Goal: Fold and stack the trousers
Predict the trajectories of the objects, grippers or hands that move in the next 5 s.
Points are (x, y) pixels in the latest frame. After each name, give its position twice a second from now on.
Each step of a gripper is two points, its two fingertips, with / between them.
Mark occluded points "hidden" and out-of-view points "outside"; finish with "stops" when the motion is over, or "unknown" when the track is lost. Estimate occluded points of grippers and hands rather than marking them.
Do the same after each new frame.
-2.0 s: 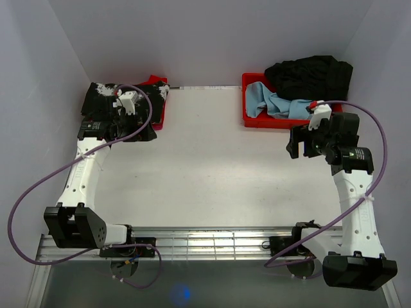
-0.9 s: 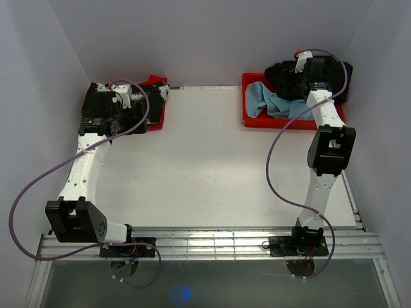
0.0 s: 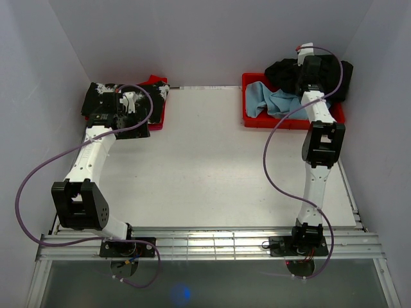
black trousers: (310, 77) (308, 62) (281, 86) (240, 139) (223, 168) (228, 162) (234, 159) (234, 156) (224, 154) (234, 157) (241, 161)
robot's left gripper: (129, 136)/(149, 135) (133, 130)/(153, 129) (140, 117)/(158, 117) (140, 113)/(158, 113) (140, 130)/(157, 130) (168, 170)/(178, 177) (190, 177)/(199, 184) (184, 161)/(184, 161) (154, 123)/(154, 123) (201, 100)/(201, 100) (230, 117)/(241, 126)
robot's right gripper: (308, 74)/(308, 74) (322, 40)/(322, 40) (300, 46)/(300, 46) (231, 108)/(231, 108) (205, 145)/(205, 145) (228, 122)/(228, 122) (240, 124)/(241, 124) (240, 126)/(240, 125) (216, 144)/(216, 144) (226, 154)/(226, 154) (254, 162)/(254, 162)

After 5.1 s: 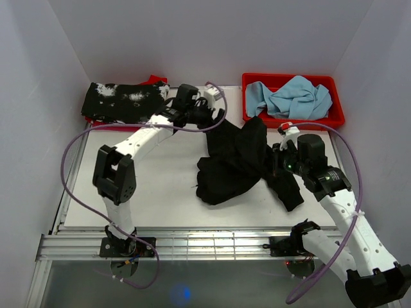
black trousers: (243, 162) (250, 166) (252, 167) (252, 167) (248, 166) (240, 165) (239, 160) (241, 155) (237, 162) (233, 166) (229, 162)
robot's left gripper: (217, 125)/(228, 133) (186, 174)/(191, 191) (207, 185)/(208, 203) (207, 191)/(208, 198) (188, 181)/(188, 181) (152, 174)/(152, 174) (148, 159)/(148, 159) (155, 136)/(155, 136) (147, 151)/(147, 151) (155, 144)/(155, 144) (164, 131)/(164, 131)
robot's right gripper: (263, 163)/(263, 163) (276, 173)/(281, 174) (275, 159)/(292, 157) (263, 167)/(277, 163) (280, 167)/(280, 167) (323, 161)/(323, 161) (324, 151)/(324, 151) (327, 131)/(327, 131) (328, 129)/(328, 129) (288, 135)/(288, 135) (288, 145)/(304, 136)

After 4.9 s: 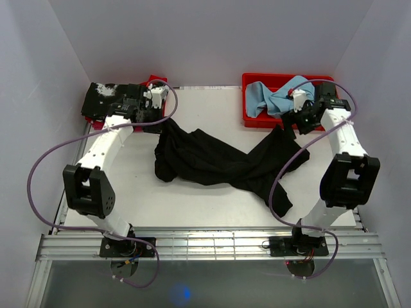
black trousers: (230, 162) (226, 161) (225, 163) (239, 167) (241, 167) (243, 168) (245, 168) (247, 169) (247, 168) stops
robot's left gripper: (164, 132)/(164, 132) (166, 126)/(166, 126) (162, 133)/(162, 133) (147, 130)/(147, 130) (142, 115)/(142, 115) (155, 122)/(155, 122) (151, 139)/(151, 139) (165, 145)/(165, 145) (169, 144)/(171, 144) (138, 149)/(155, 159) (151, 148)/(161, 159)
robot's right gripper: (285, 138)/(301, 130) (278, 193)/(287, 181) (280, 203)/(281, 201) (325, 196)/(325, 196) (346, 195)/(346, 195) (314, 167)/(326, 147) (228, 150)/(233, 130) (175, 147)/(180, 128) (172, 140)/(172, 140) (177, 130)/(177, 130) (184, 131)/(184, 130)

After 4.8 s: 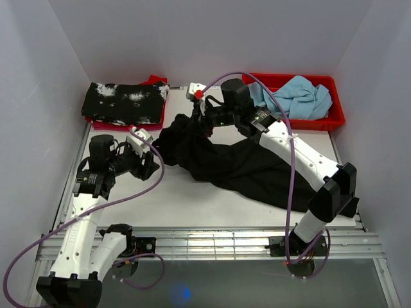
black trousers: (247, 166) (247, 165) (241, 163) (237, 172) (234, 178) (225, 179) stops
robot's left gripper: (148, 155)/(159, 165) (156, 149)/(165, 160) (161, 161)/(161, 161) (160, 168)/(160, 168) (147, 168)/(147, 168) (126, 197)/(126, 197) (107, 159)/(118, 163) (115, 161)/(126, 159) (118, 163)/(128, 160) (122, 160)/(129, 158) (128, 173)/(136, 171)
robot's right gripper: (182, 130)/(182, 129) (186, 129)/(186, 129) (199, 107)/(199, 106) (166, 115)/(166, 115) (160, 122)/(168, 110) (254, 113)/(264, 102) (284, 142)/(294, 137) (278, 161)/(287, 157) (281, 147)/(281, 147) (283, 143)/(283, 143) (284, 142)/(284, 142)

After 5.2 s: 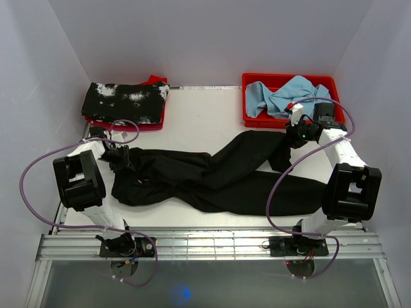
black trousers: (223, 177) (222, 173) (219, 171) (217, 170) (216, 170) (216, 170) (216, 170) (215, 169) (213, 165) (209, 163) (208, 161)
robot's left gripper: (131, 172)/(135, 171) (128, 157)/(128, 157) (116, 164)/(116, 164) (118, 157)/(119, 156) (112, 150)/(126, 150) (122, 175)/(134, 179) (123, 180)/(135, 183) (122, 179)/(134, 181) (121, 189)/(121, 189) (110, 175)/(110, 175) (112, 157)/(117, 161)
robot's right gripper: (284, 143)/(284, 143) (290, 139)/(290, 139) (310, 138)/(310, 138) (301, 148)/(312, 139) (318, 168)/(329, 150) (301, 215)/(309, 198) (302, 218)/(303, 200) (301, 199)/(301, 199) (309, 175)/(309, 175) (314, 153)/(314, 153) (307, 168)/(307, 168)

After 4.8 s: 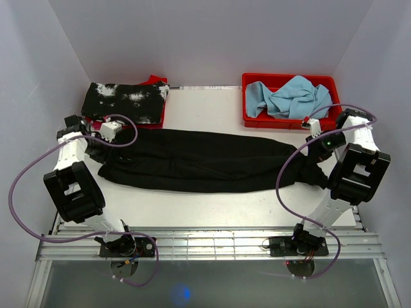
black trousers: (208, 160) (209, 161) (212, 162) (216, 166) (218, 167) (218, 167) (218, 169) (218, 169) (220, 176) (215, 181) (215, 182)
robot's left gripper: (109, 159)/(113, 161) (128, 171)/(131, 176) (145, 183)/(146, 185) (144, 190)/(144, 190) (153, 184)/(153, 191) (155, 195)/(155, 195) (158, 184)/(157, 191) (162, 189)/(162, 195) (157, 197)/(157, 197) (164, 174)/(162, 187) (196, 174)/(193, 185)
robot's right gripper: (307, 164)/(307, 164) (306, 169)/(306, 169) (310, 172)/(310, 172) (319, 189)/(319, 189) (315, 190)/(315, 190) (314, 190)/(314, 190) (318, 196)/(319, 196) (317, 196)/(318, 196) (321, 206)/(322, 205) (318, 204)/(323, 199) (311, 199)/(316, 193)

